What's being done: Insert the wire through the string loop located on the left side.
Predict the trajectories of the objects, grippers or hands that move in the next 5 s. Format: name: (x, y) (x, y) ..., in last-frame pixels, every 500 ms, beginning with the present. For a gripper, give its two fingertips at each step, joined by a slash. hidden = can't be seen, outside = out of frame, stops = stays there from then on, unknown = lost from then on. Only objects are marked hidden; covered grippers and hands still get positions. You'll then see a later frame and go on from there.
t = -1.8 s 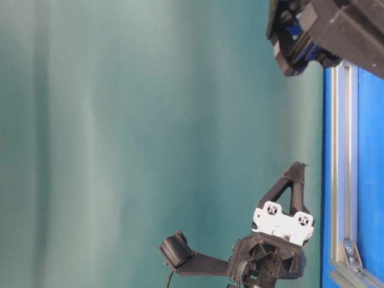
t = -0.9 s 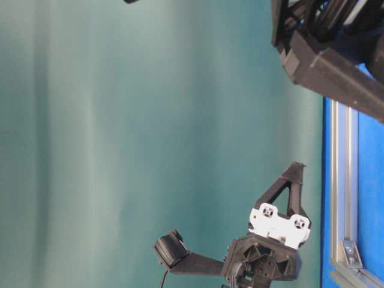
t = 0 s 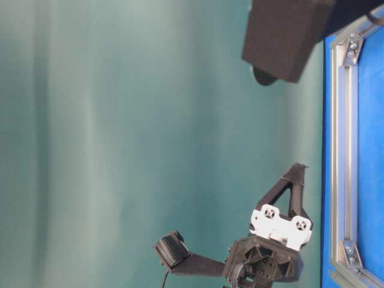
left gripper: (304, 165)/(301, 164) (307, 167)/(304, 166) (307, 167)/(304, 166) (309, 166)/(306, 165) (309, 166)/(306, 165) (309, 166)/(306, 165) (309, 166)/(306, 165) (310, 167)/(307, 166) stops

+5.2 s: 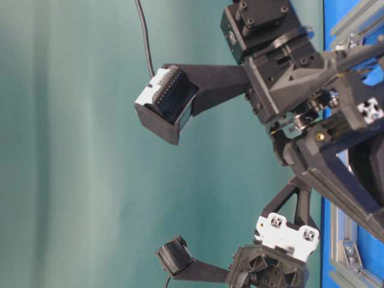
left gripper: (311, 170)/(308, 169) (311, 170)/(308, 169) (311, 170)/(308, 169) (312, 170)/(309, 169) (314, 172)/(311, 171) (314, 172)/(311, 171) (315, 174)/(312, 172) (317, 180)/(314, 179) (319, 204)/(316, 202) (322, 277)/(319, 276) outside

